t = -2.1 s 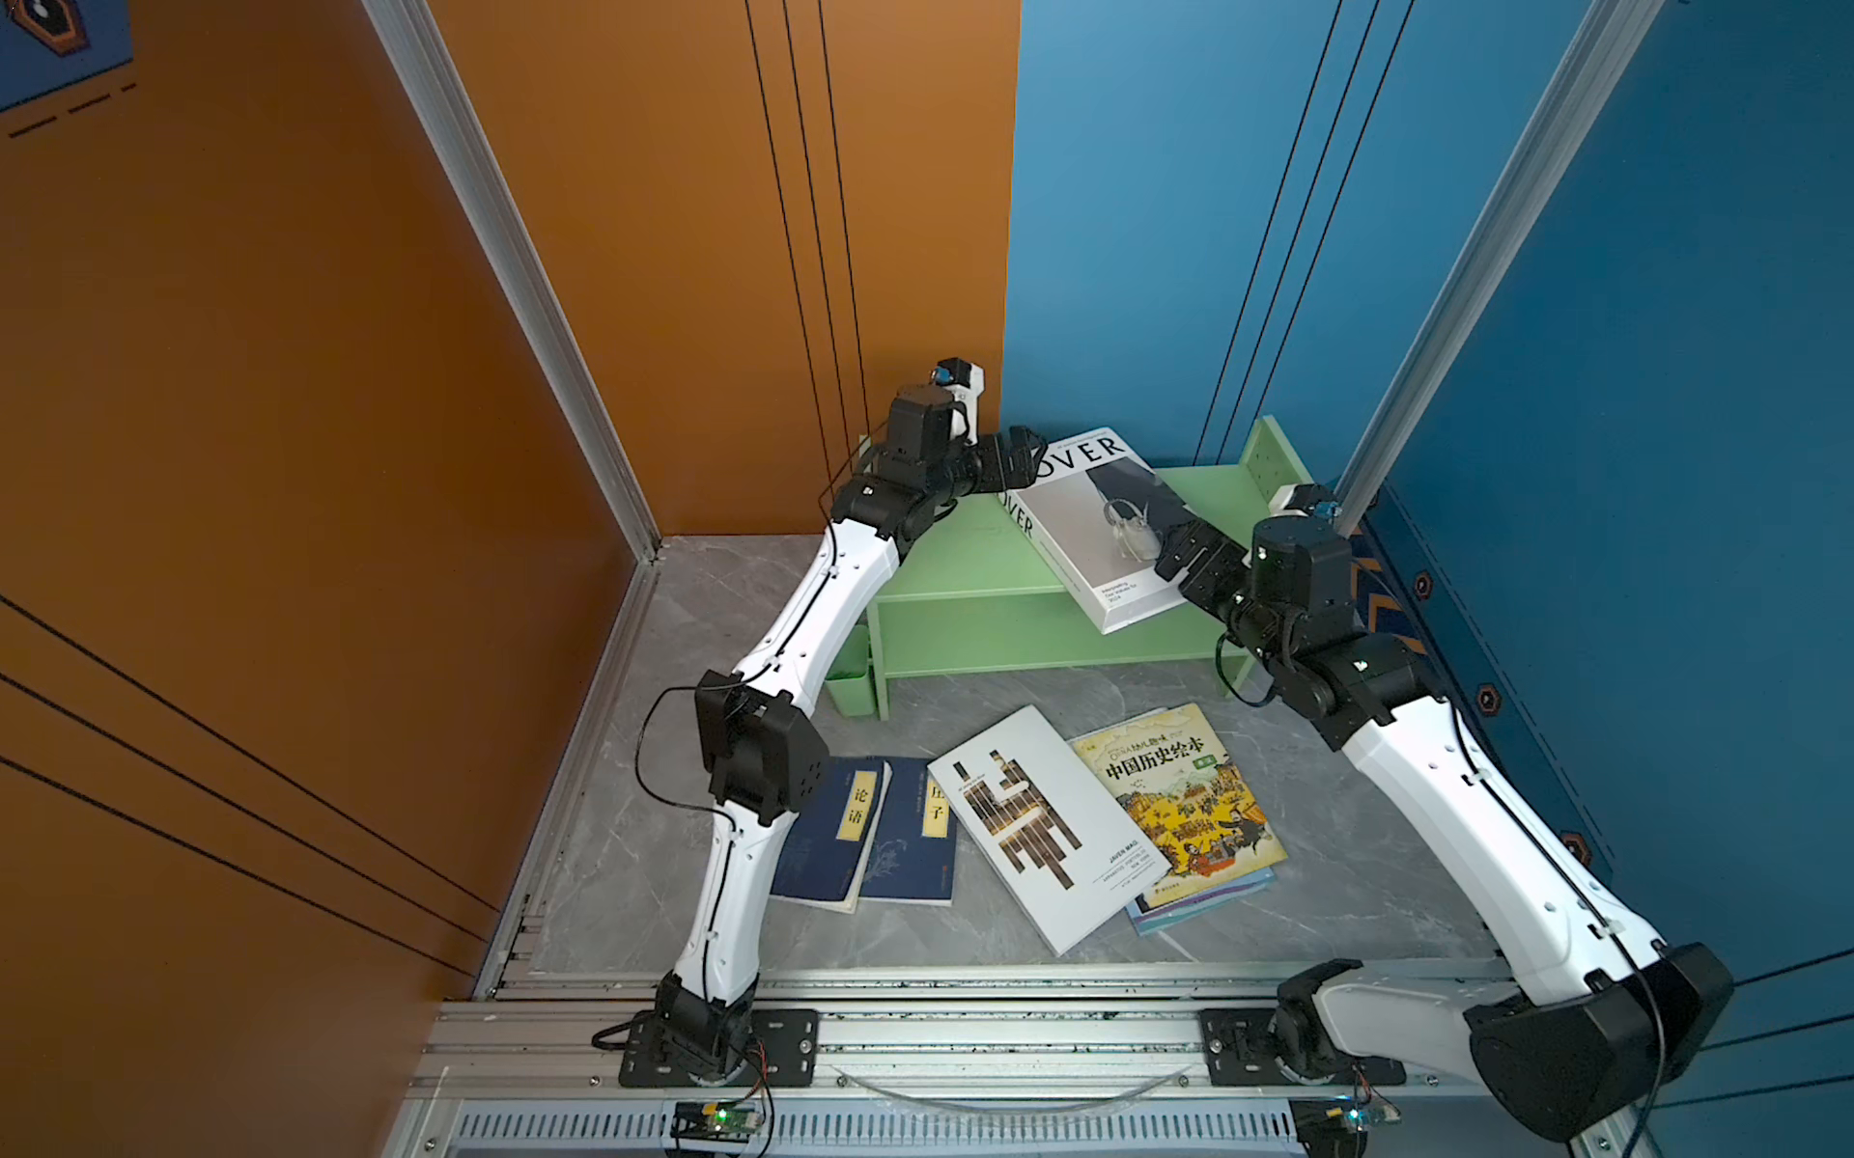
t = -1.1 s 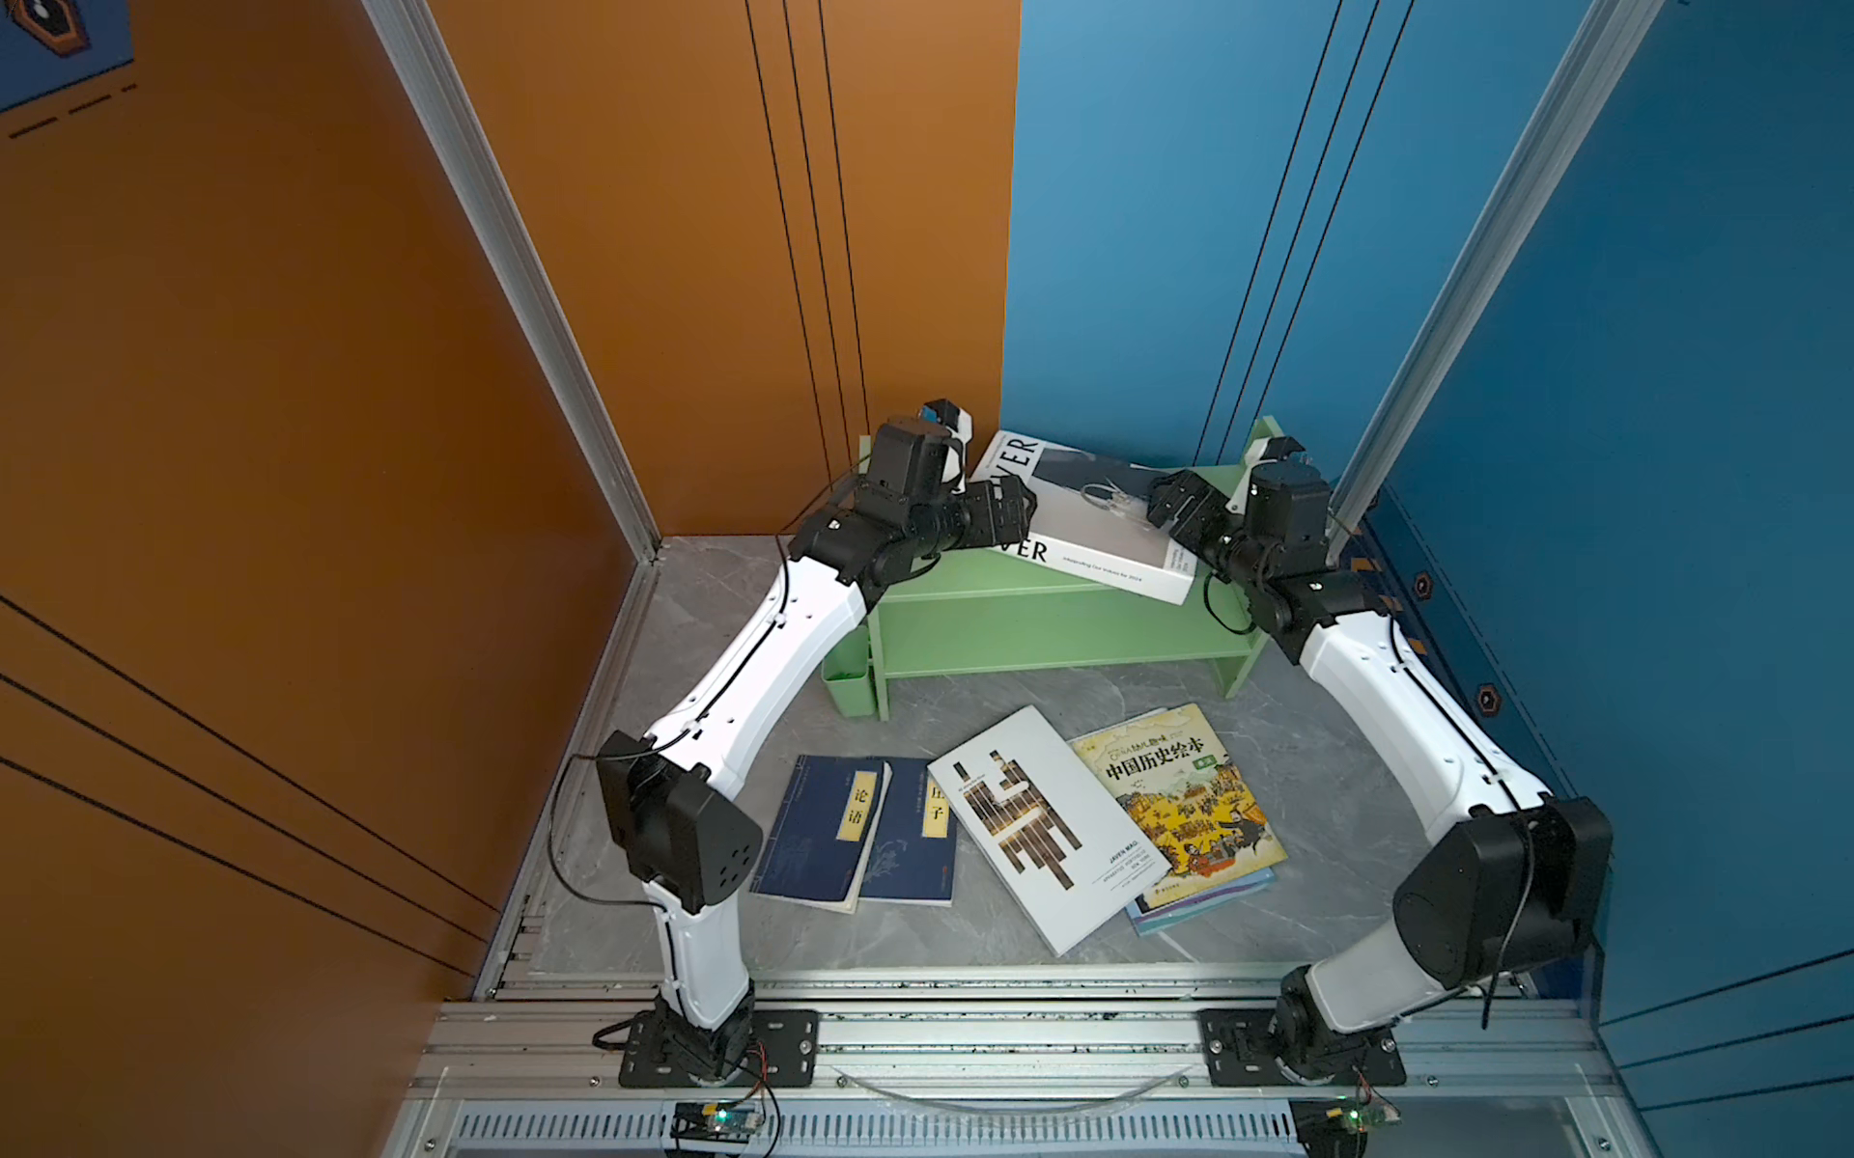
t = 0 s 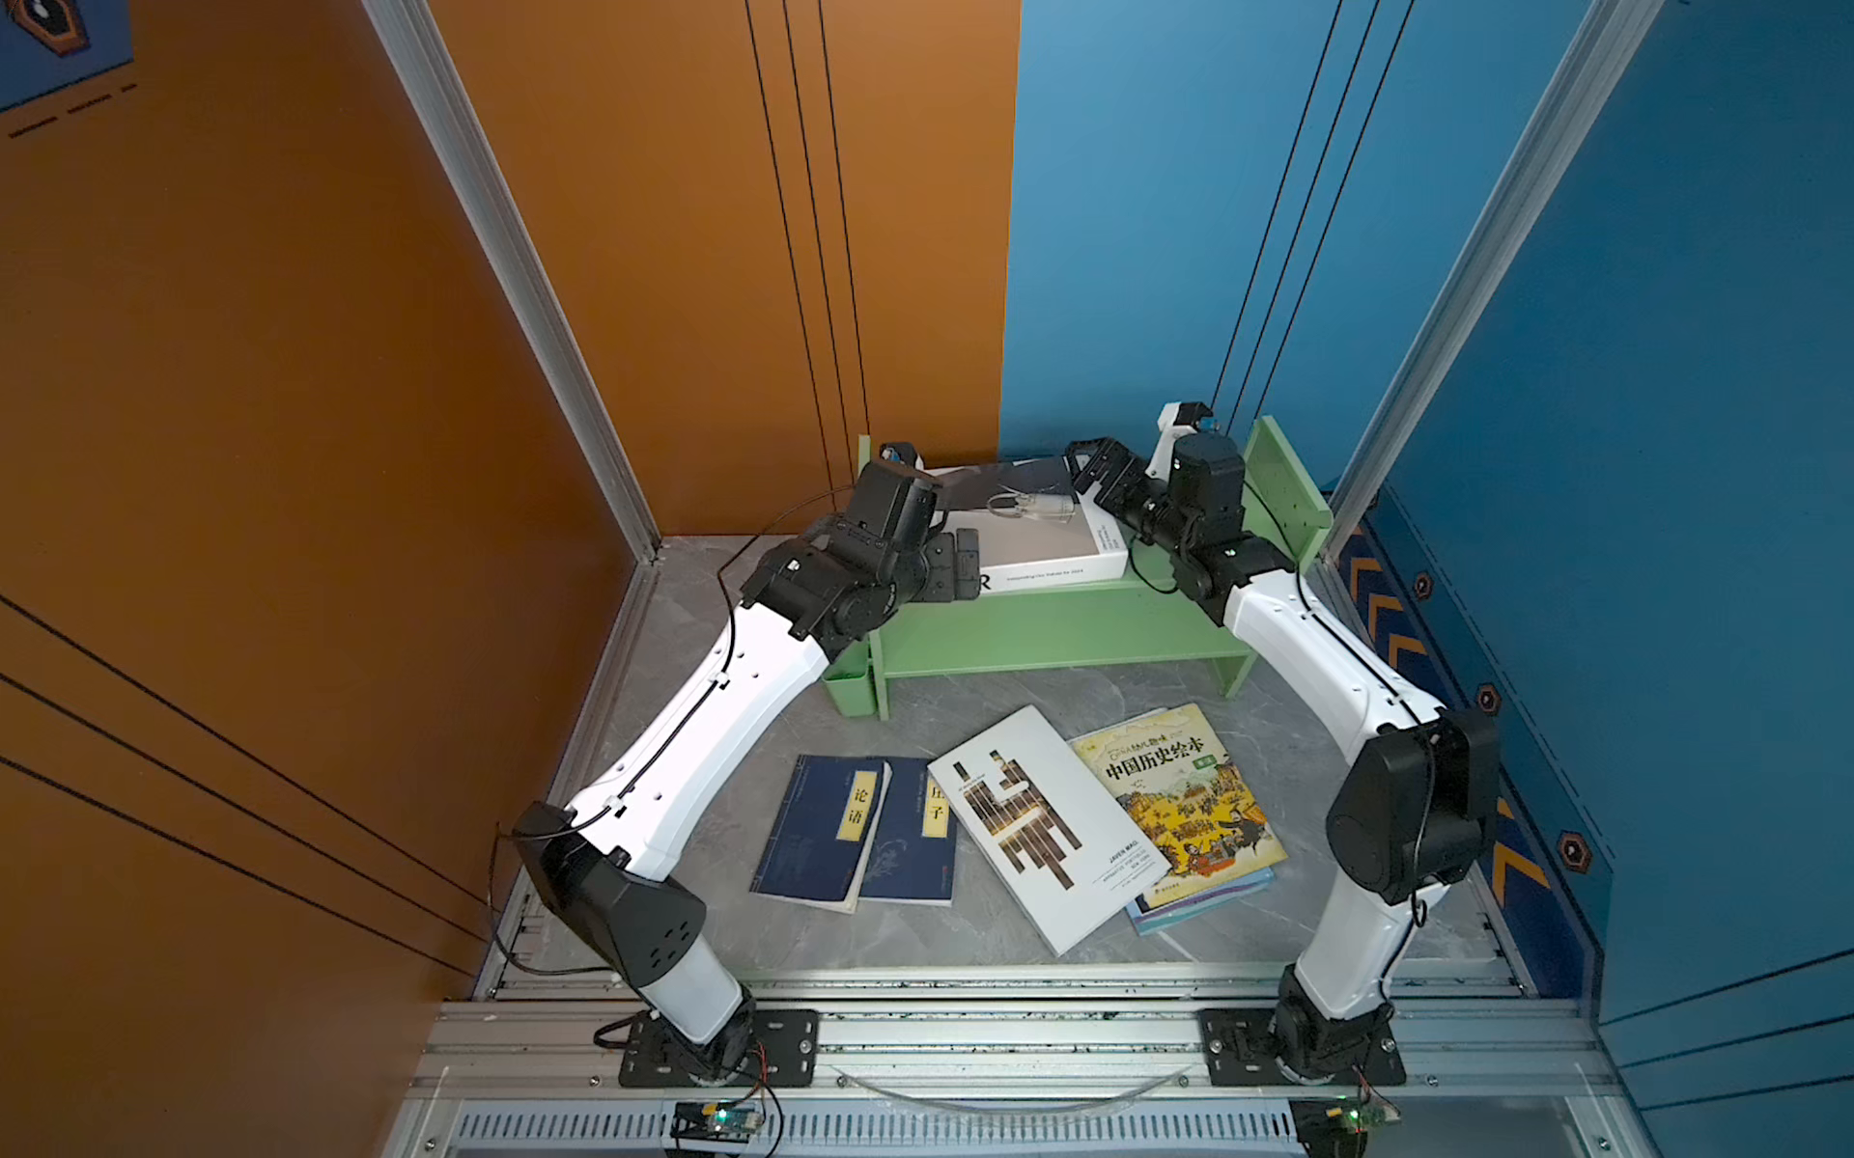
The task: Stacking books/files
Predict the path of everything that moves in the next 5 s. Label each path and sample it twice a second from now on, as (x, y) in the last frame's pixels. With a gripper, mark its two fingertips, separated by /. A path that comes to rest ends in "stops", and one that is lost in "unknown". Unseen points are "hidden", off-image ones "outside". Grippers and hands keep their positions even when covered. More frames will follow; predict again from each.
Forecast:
robot's left gripper: (884, 554)/(967, 553) (871, 589)/(950, 594) (930, 600)/(996, 600) (928, 597)/(996, 598) (932, 639)/(1001, 651) (949, 796)/(1020, 808) (942, 844)/(1004, 818) (970, 842)/(1025, 808) (979, 825)/(1027, 796) (994, 796)/(1021, 778) (969, 796)/(984, 786)
robot's right gripper: (1070, 448)/(1117, 481) (1069, 448)/(1117, 483) (1061, 451)/(1111, 485) (1060, 450)/(1110, 485) (1109, 472)/(1170, 502) (1140, 657)/(1209, 678) (1060, 749)/(1122, 758) (1033, 754)/(1086, 760) (1017, 748)/(1066, 756) (999, 739)/(1045, 751) (997, 731)/(1041, 744)

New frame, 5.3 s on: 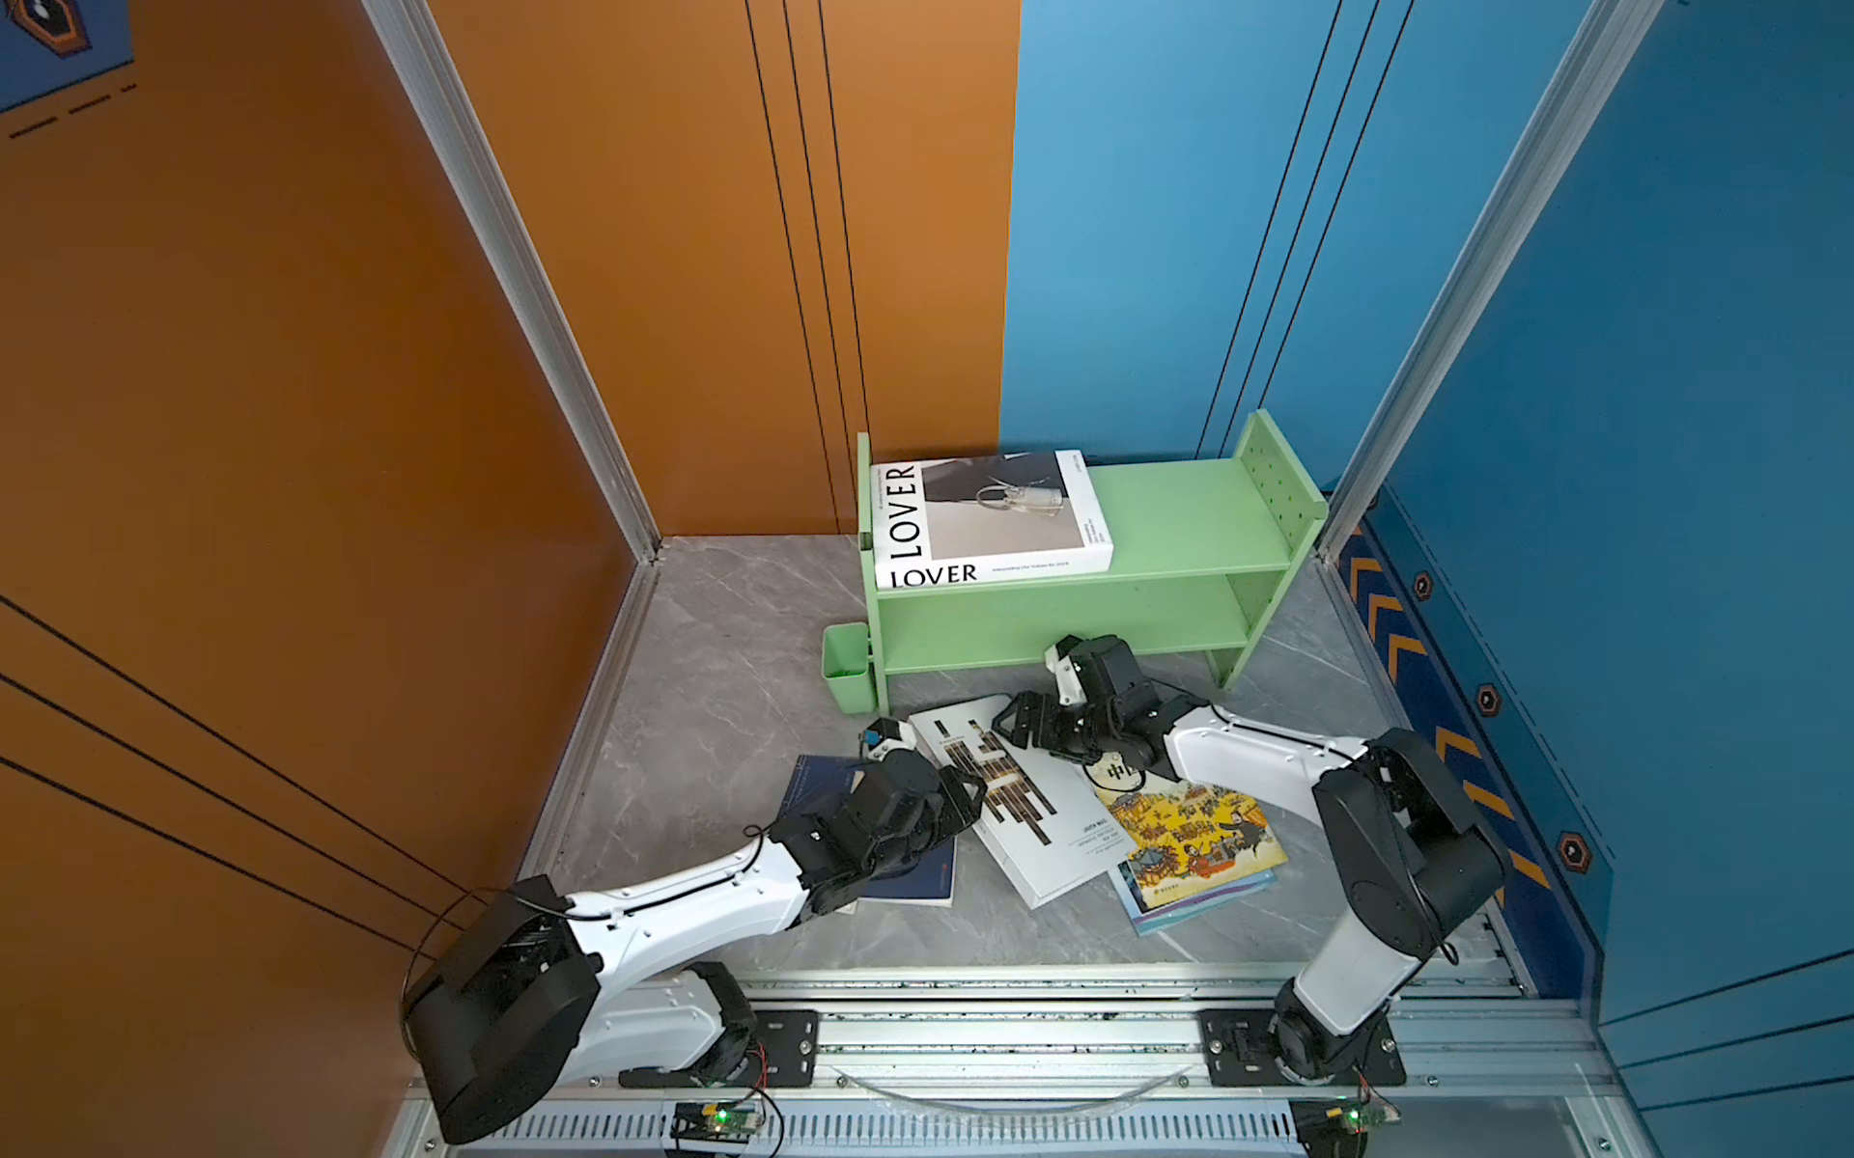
white book with brown bars: (1020, 796) (1022, 785) (1023, 776) (1002, 742) (987, 671) (997, 492) (1001, 416) (1000, 387) (1011, 412) (1050, 449) (1069, 461)
robot's left gripper: (957, 803)/(985, 785) (984, 799)/(1005, 784) (990, 773)/(1003, 764) (958, 745)/(972, 740) (929, 679)/(941, 678) (951, 491)/(962, 487) (959, 422)/(965, 414) (968, 416)/(970, 404) (935, 440)/(945, 403) (817, 478)/(844, 436) (875, 513)/(902, 476)
robot's right gripper: (994, 725)/(1038, 738) (984, 712)/(1027, 723) (998, 702)/(1044, 715) (1021, 635)/(1071, 645) (1107, 561)/(1153, 578) (1129, 522)/(1149, 542) (1037, 506)/(1049, 528) (1043, 479)/(1042, 492) (1069, 473)/(1069, 485) (1183, 459)/(1178, 471) (1182, 459)/(1178, 471)

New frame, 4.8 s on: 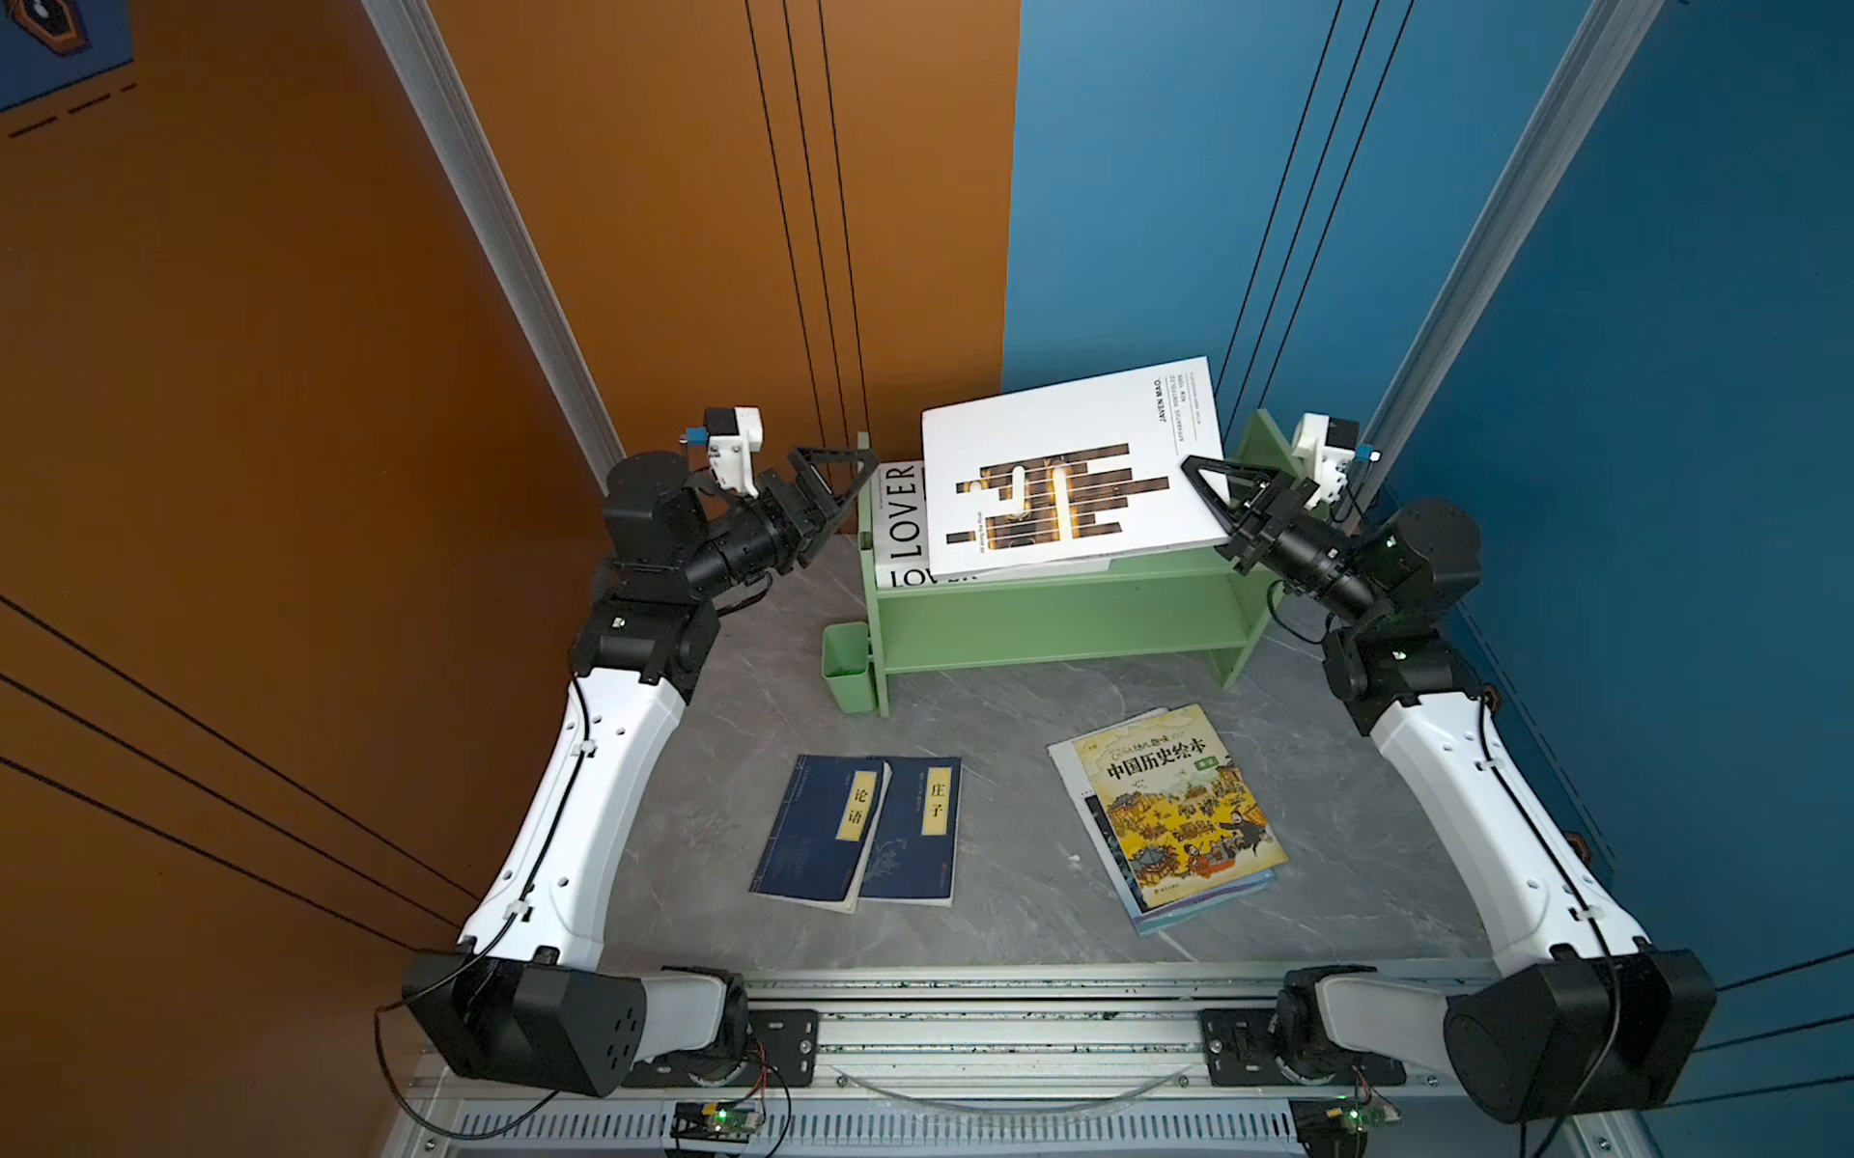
white book with brown bars: (1075, 469) (1063, 452) (1023, 456) (999, 473) (998, 476) (997, 480) (997, 486) stops
robot's left gripper: (851, 500)/(876, 459) (865, 524)/(895, 490) (814, 554)/(845, 518) (805, 571)/(839, 533) (826, 577)/(861, 536) (864, 565)/(908, 526) (856, 563)/(903, 522) (844, 567)/(894, 526) (843, 568)/(893, 527) (849, 556)/(898, 519) (758, 646)/(819, 613)
robot's right gripper: (1186, 463)/(1182, 476) (1166, 442)/(1163, 457) (1108, 445)/(1108, 460) (1089, 448)/(1089, 463) (1086, 452)/(1086, 468) (1083, 463)/(1083, 479) (1079, 471)/(1080, 492) (1091, 469)/(1105, 503) (1093, 488)/(1111, 510) (1082, 483)/(1111, 508) (1121, 490)/(1170, 508)

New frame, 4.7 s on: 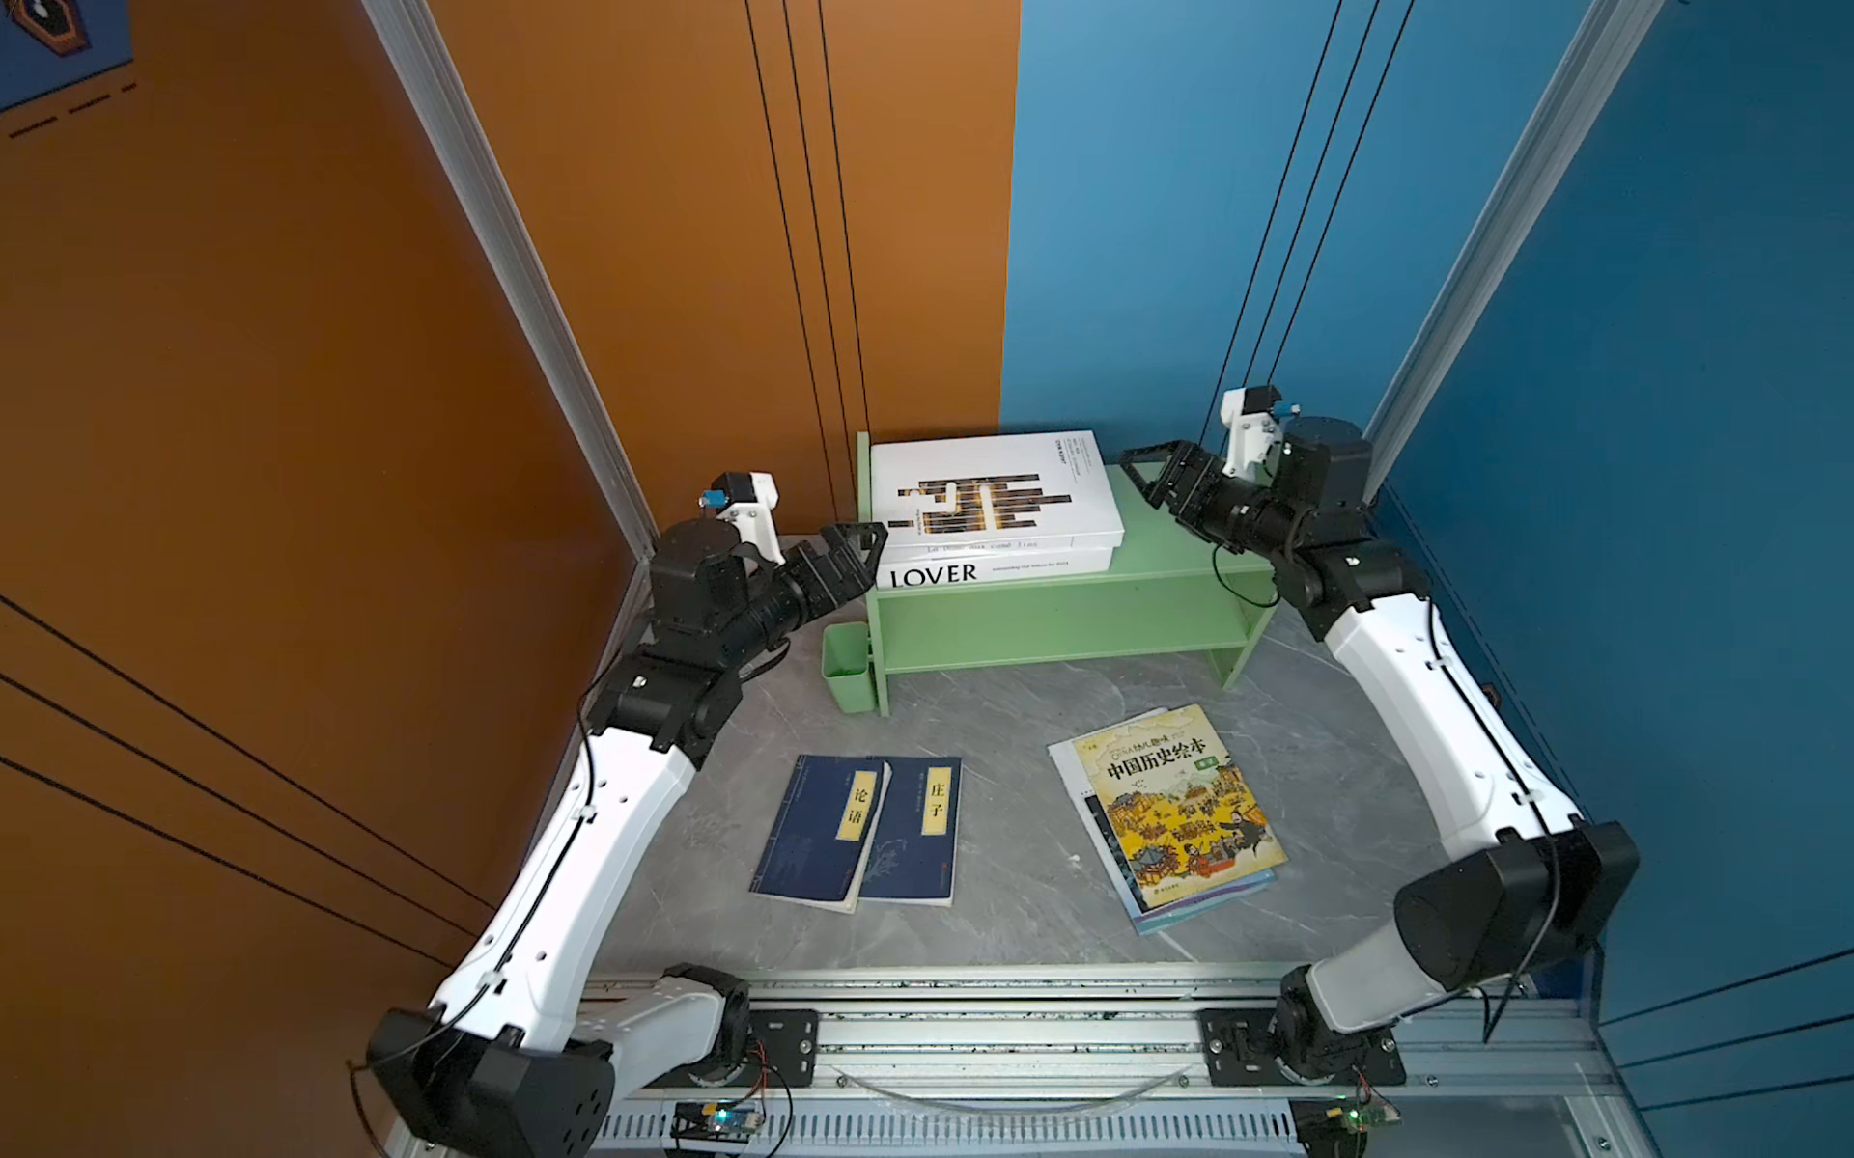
yellow picture book: (1179, 805) (1179, 805) (1179, 805) (1179, 805) (1178, 805) (1174, 805) (1171, 805) (1163, 804) (1153, 803) (1139, 802) (1125, 802)
robot's left gripper: (828, 559)/(883, 529) (759, 764)/(818, 722) (818, 811)/(878, 778) (911, 811)/(976, 795) (1050, 796)/(1104, 788) (1091, 777)/(1138, 762) (1086, 786)/(1133, 767) (1079, 794)/(1125, 773) (1072, 795)/(1114, 770) (1058, 794)/(1090, 767) (1060, 773)/(1087, 749)
robot's right gripper: (1120, 458)/(1154, 483) (1112, 572)/(1171, 583) (1128, 721)/(1192, 748) (1152, 721)/(1212, 757) (1175, 724)/(1233, 765) (1181, 737)/(1233, 773) (1175, 735)/(1224, 769) (1165, 735)/(1215, 766) (1142, 739)/(1194, 767) (1127, 751)/(1180, 775) (1113, 750)/(1166, 773)

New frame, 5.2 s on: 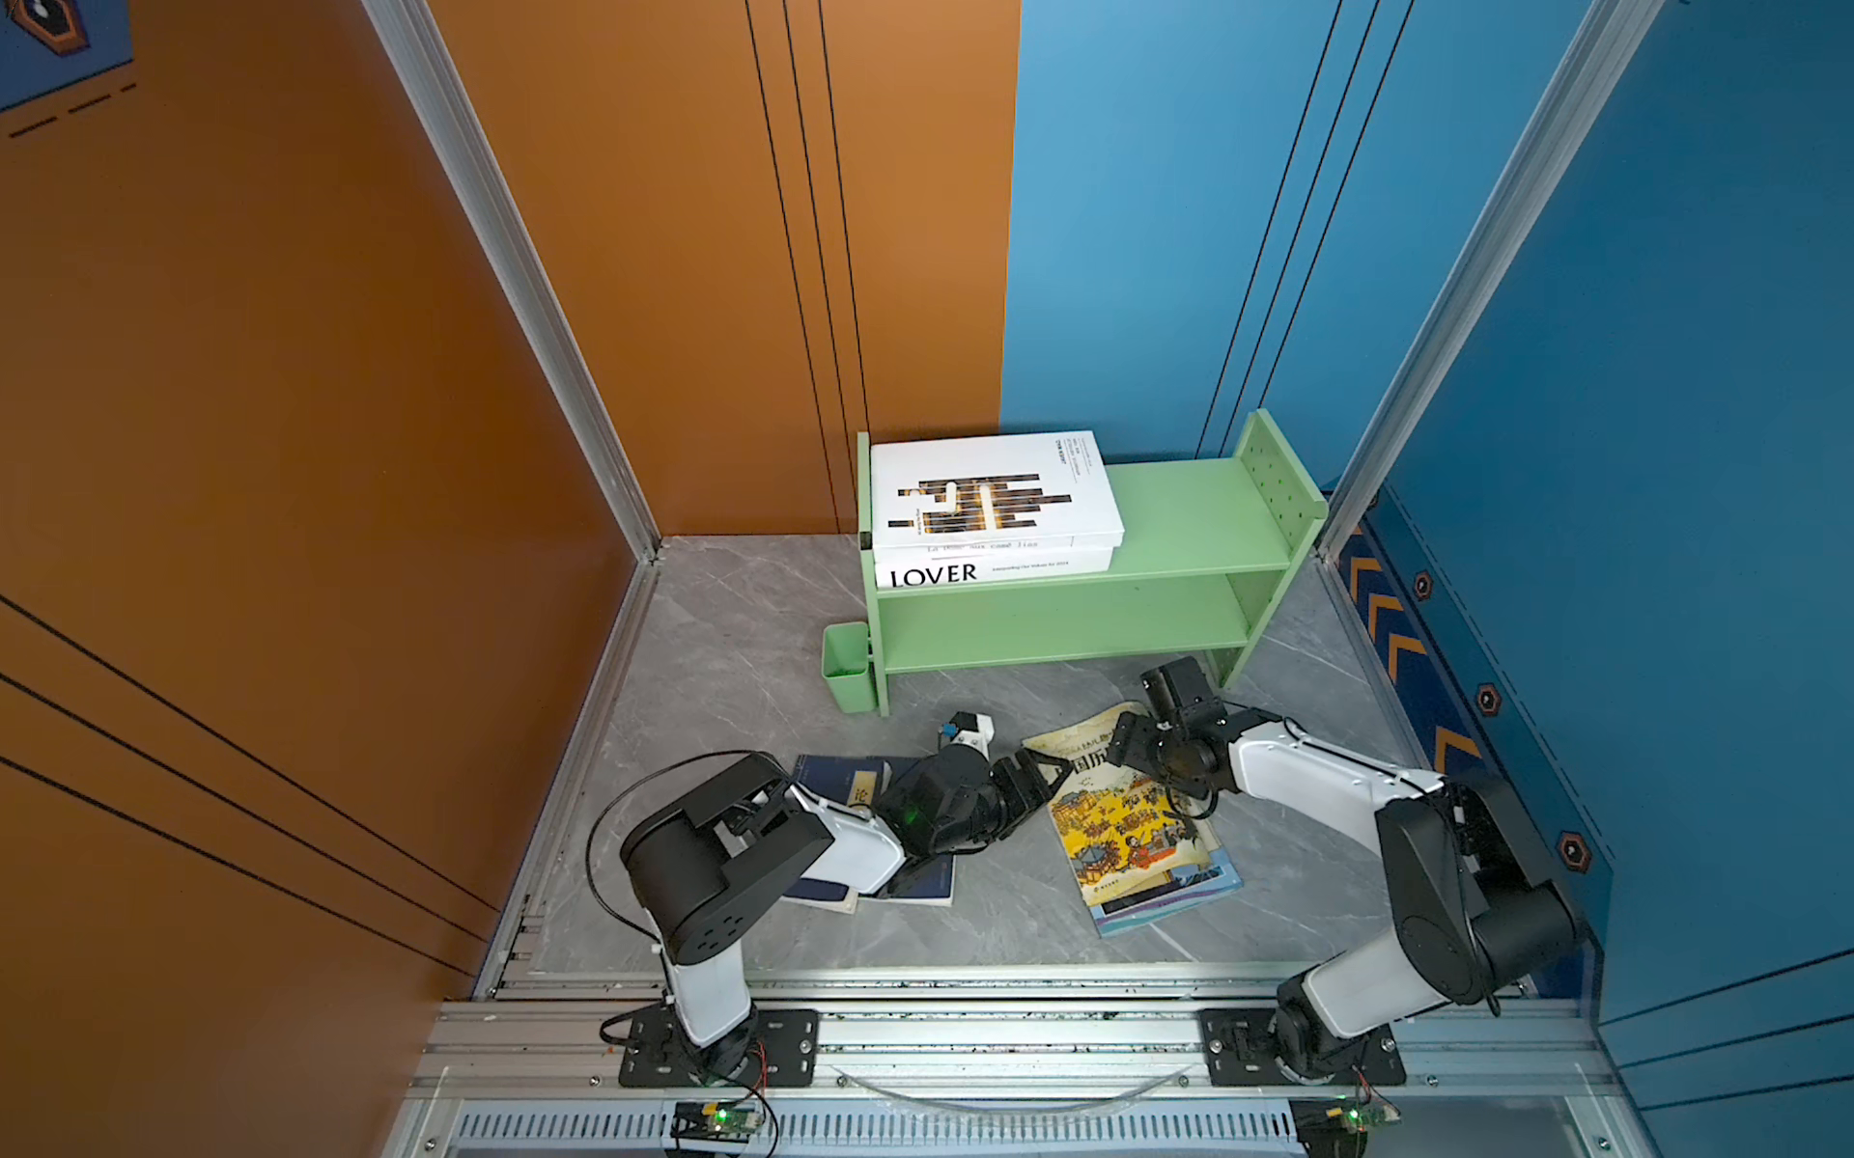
yellow picture book: (1121, 802) (1118, 811) (1104, 815) (1094, 816) (1083, 811) (975, 799) (900, 816) (895, 831) stops
robot's left gripper: (1039, 793)/(1069, 766) (1031, 809)/(1067, 781) (1033, 806)/(1071, 779) (1033, 805)/(1054, 792) (1037, 792)/(1039, 791) (952, 766)/(954, 765) (809, 837)/(850, 802) (823, 814)/(886, 782) (984, 814)/(1049, 795) (1018, 814)/(1078, 787) (1050, 801)/(1096, 775)
robot's right gripper: (1113, 747)/(1169, 771) (1135, 749)/(1182, 764) (1115, 762)/(1152, 772) (1105, 766)/(1143, 776) (1112, 757)/(1158, 772) (1124, 750)/(1170, 768) (1117, 756)/(1164, 774) (1127, 747)/(1179, 768) (1152, 742)/(1207, 767) (1154, 757)/(1211, 783) (1138, 767)/(1183, 782)

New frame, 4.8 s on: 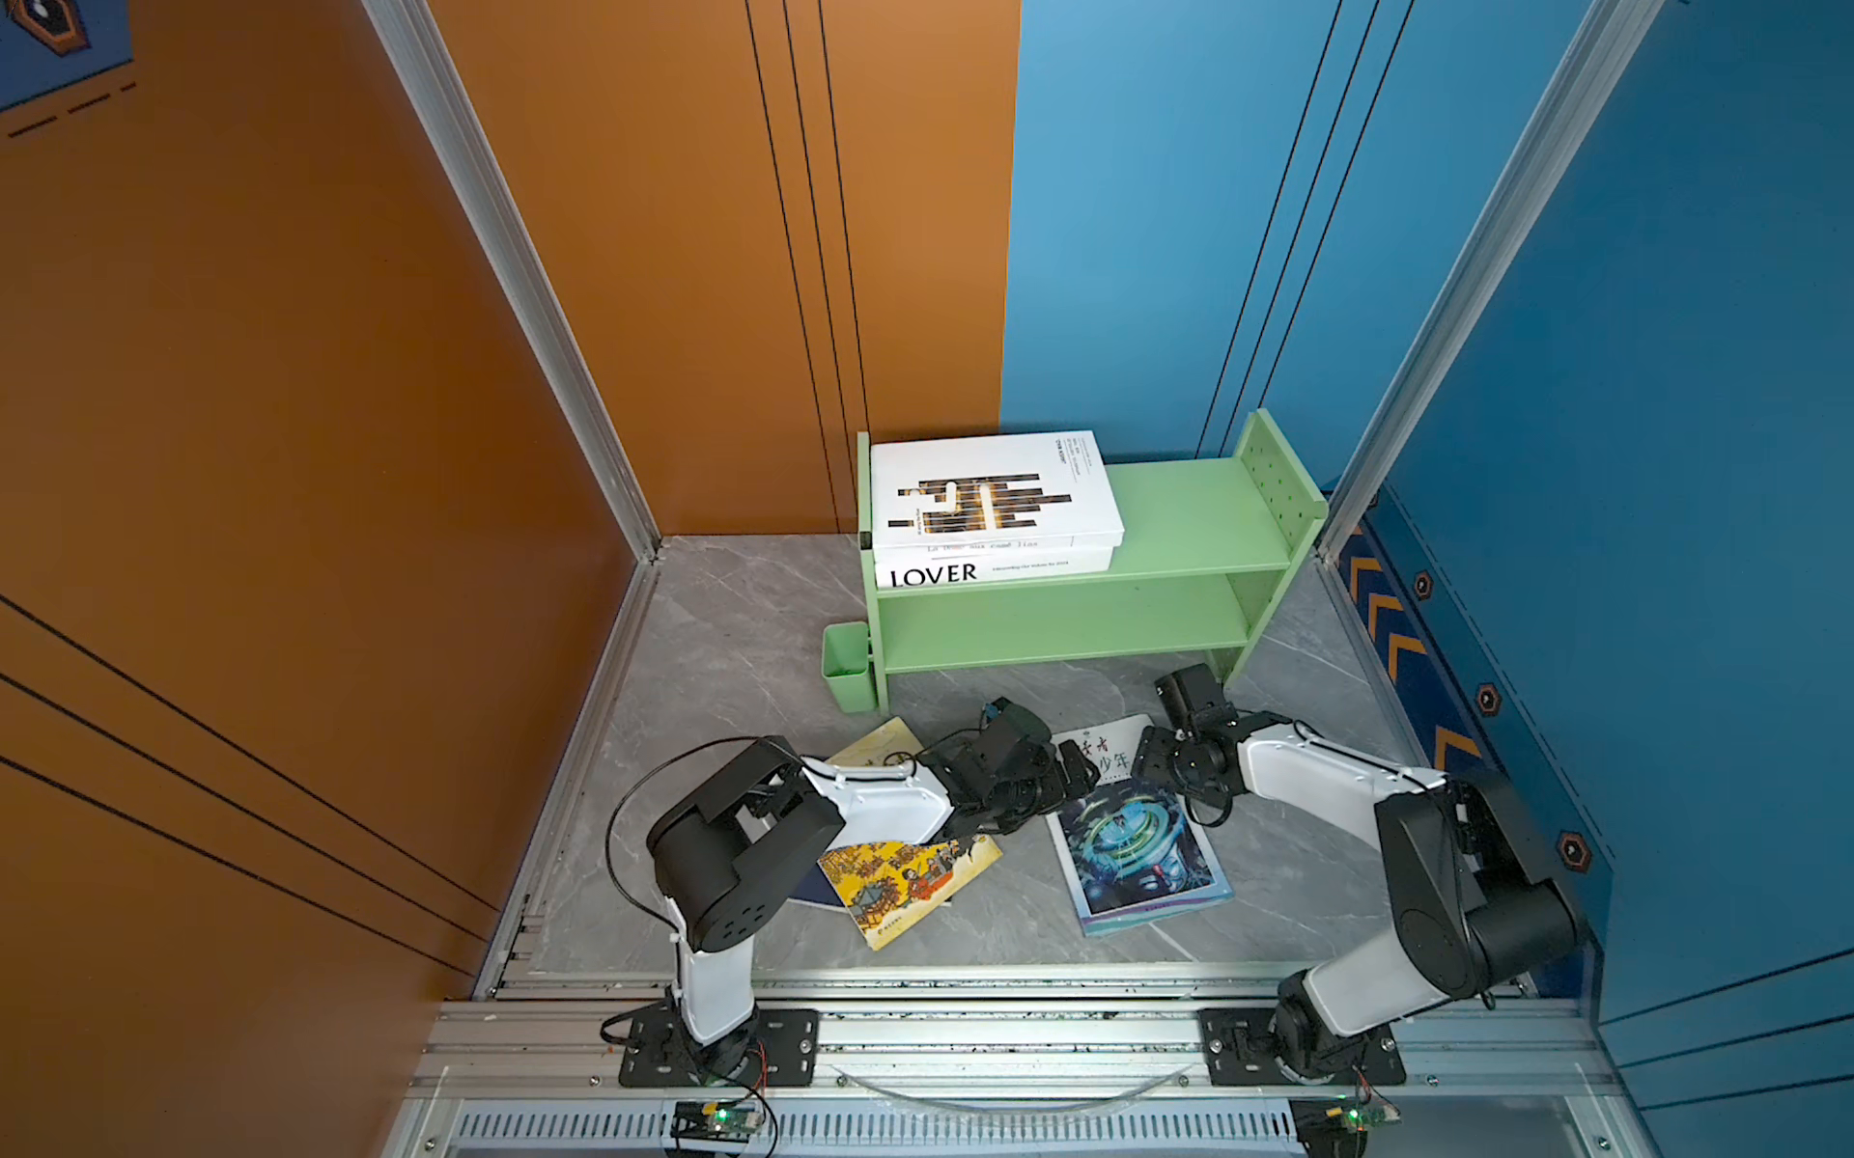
magazine with blue swirl cover: (1130, 819) (1121, 811) (1109, 767) (1097, 724) (1068, 687) (1045, 670) (1033, 665) (1021, 659) (1015, 642) (1011, 624) (1002, 625)
robot's left gripper: (1043, 804)/(1099, 776) (1058, 793)/(1089, 772) (1059, 783)/(1061, 781) (1067, 726)/(1069, 725) (1000, 651)/(1001, 649) (996, 661)/(997, 659) (992, 670)/(993, 668) (978, 668)/(979, 666) (972, 673)/(976, 661) (911, 687)/(950, 638) (866, 709)/(896, 674)
robot's right gripper: (1141, 765)/(1194, 784) (1124, 754)/(1165, 770) (1112, 745)/(1164, 771) (1165, 721)/(1208, 769) (1155, 714)/(1184, 763) (1108, 711)/(1134, 758) (1074, 712)/(1086, 740) (1055, 713)/(1062, 732) (1065, 696)/(1067, 705) (1083, 649)/(1088, 656) (1067, 654)/(1071, 661)

